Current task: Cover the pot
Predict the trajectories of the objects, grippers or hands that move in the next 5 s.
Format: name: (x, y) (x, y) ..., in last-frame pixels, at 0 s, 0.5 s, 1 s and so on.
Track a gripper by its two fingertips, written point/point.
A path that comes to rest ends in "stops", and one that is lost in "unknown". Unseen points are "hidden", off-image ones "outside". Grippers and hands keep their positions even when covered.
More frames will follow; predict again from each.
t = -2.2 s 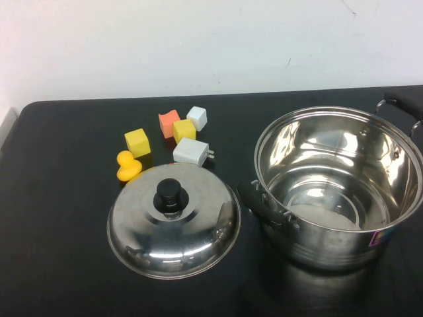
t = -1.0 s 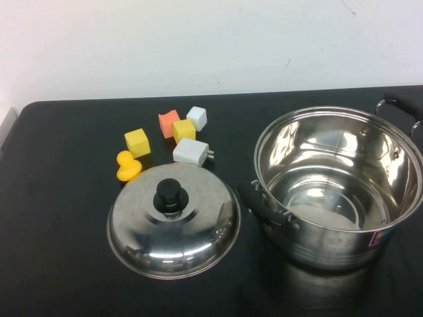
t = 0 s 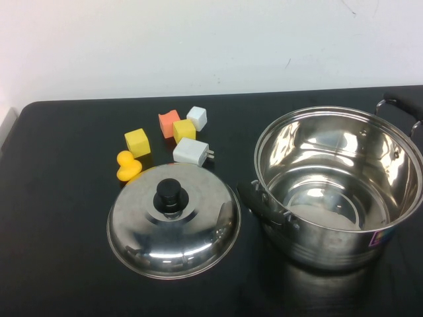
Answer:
steel lid with black knob: (174, 221) (174, 221) (174, 221) (174, 221) (174, 221) (173, 221) (173, 220) (173, 219) (167, 199) (160, 173) (198, 87)
yellow rubber duck: (128, 166) (128, 166) (128, 166) (128, 166) (128, 166) (128, 166) (127, 165) (126, 164) hidden hidden (116, 157)
robot's left gripper: outside outside outside outside outside (97, 151)/(128, 162) (143, 165)/(175, 174) (151, 181)/(180, 191) (160, 180)/(178, 186) (139, 134)/(159, 140) (187, 35)/(208, 41)

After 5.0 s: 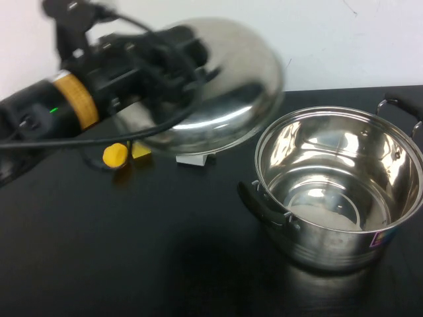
steel lid with black knob: (198, 87) (312, 119) (333, 151) (336, 164) (344, 170) (349, 172) (351, 171) (350, 173) (349, 175) (346, 173) (336, 165)
steel pot with black handles: (337, 186) (337, 186) (337, 186) (337, 186) (341, 190) (346, 193) (348, 192) (347, 193) (346, 193) (344, 192) (334, 185)
robot's left gripper: (187, 35)/(208, 41) (318, 55)/(341, 64) (342, 115)/(362, 128) (348, 117)/(368, 131) (351, 123)/(371, 136) (361, 122)/(379, 138) (363, 121)/(381, 136) (361, 123)/(380, 138) (360, 129)/(378, 144) (340, 114)/(376, 141) (317, 57)/(357, 80)

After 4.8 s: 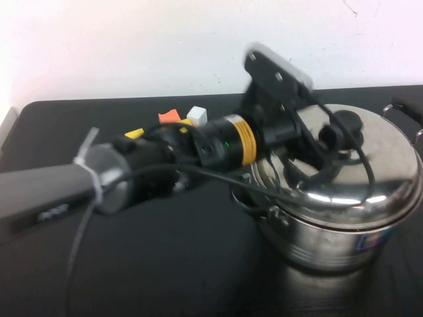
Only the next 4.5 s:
robot's left gripper: (325, 94)/(363, 120) (315, 38)/(353, 59) outside outside (78, 33)/(78, 33) outside (1, 299)/(1, 299) outside stops

